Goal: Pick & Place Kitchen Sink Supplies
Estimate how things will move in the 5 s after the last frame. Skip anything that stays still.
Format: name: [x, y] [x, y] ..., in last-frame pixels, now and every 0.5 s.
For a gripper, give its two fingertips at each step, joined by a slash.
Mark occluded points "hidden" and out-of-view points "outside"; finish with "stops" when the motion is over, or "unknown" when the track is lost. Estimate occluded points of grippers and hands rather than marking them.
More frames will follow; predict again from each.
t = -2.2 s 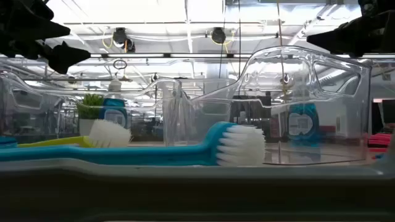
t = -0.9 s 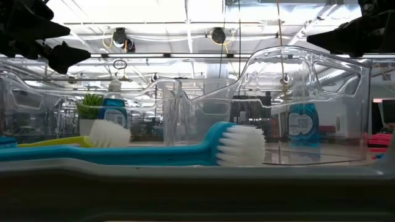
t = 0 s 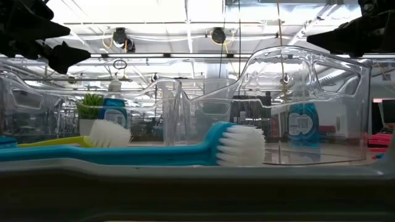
robot's right gripper: [310, 34]/[310, 34] [310, 34]/[310, 34] [310, 34]/[310, 34] [310, 34]/[310, 34] [309, 35]/[309, 35] [308, 24]/[307, 28] outside outside [244, 11]/[252, 20] [287, 68]/[298, 69] [291, 92]/[301, 91]

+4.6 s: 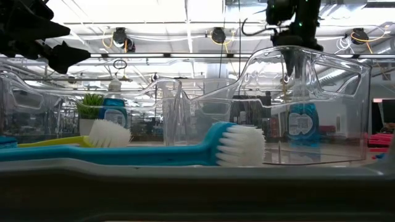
small blue dish soap bottle: [303, 117] [303, 117] [303, 117] [300, 113] [295, 107] [291, 101] [280, 85] [265, 62] [250, 39] [246, 49] [245, 70]
robot's right gripper: [291, 75]/[302, 75] [291, 96]/[301, 95] [293, 109]/[304, 107] [295, 110]/[303, 108] [299, 110]/[304, 109] [291, 99]/[296, 99] [286, 68]/[291, 70] [265, 29]/[267, 36] outside/[244, 4] [250, 51]/[248, 53] [247, 76]/[244, 77]

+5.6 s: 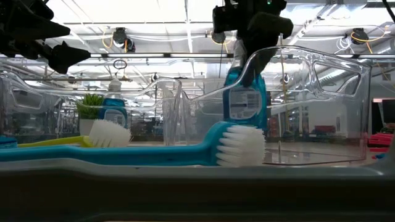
small blue dish soap bottle: [245, 96] [246, 97] [249, 110] [246, 110] stops
robot's right gripper: [245, 85]/[242, 85] [245, 86]/[243, 85] [249, 95]/[246, 94] [245, 95]/[244, 94] [244, 95]/[244, 93] [246, 65]/[246, 67] outside/[357, 23] outside outside outside outside

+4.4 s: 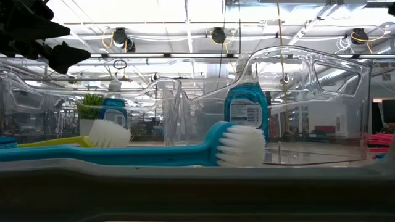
large blue Dawn soap bottle: hidden hidden hidden hidden hidden [382, 89] [341, 57] [300, 25] hidden [297, 40] [331, 67]
robot's right gripper: outside outside outside outside outside outside [360, 56]/[364, 57] [314, 6]/[313, 13] outside [317, 15]/[307, 27] [342, 43]/[329, 51]

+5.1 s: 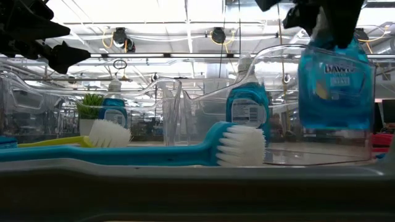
large blue Dawn soap bottle: [335, 75] [339, 91] [339, 93] [337, 101] stops
clear plastic caddy: [281, 109] [289, 109] stops
robot's right gripper: [346, 50]/[333, 57] [349, 66]/[333, 70] [347, 66]/[331, 71] [348, 58]/[331, 65] [339, 14]/[331, 29] outside/[336, 0] [314, 10]/[316, 14] [293, 61]/[297, 61] [292, 74]/[296, 75] [306, 53]/[308, 55] [306, 49]/[307, 52]

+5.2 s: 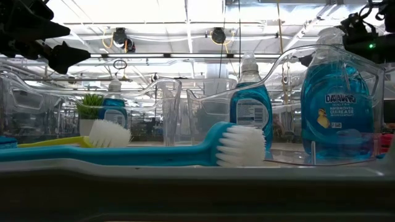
robot's left gripper: [92, 53]/[68, 31] [92, 53]/[69, 31] [92, 53]/[68, 31] [92, 53]/[68, 31] [92, 53]/[69, 31] [92, 53]/[69, 31] [92, 53]/[69, 31] [87, 22]/outside [87, 7]/outside [90, 12]/outside [96, 26]/outside
robot's right gripper: [303, 55]/[304, 57] [303, 56]/[305, 58] [304, 61]/[306, 62] [301, 58]/[301, 60] [302, 76]/[303, 77] stops

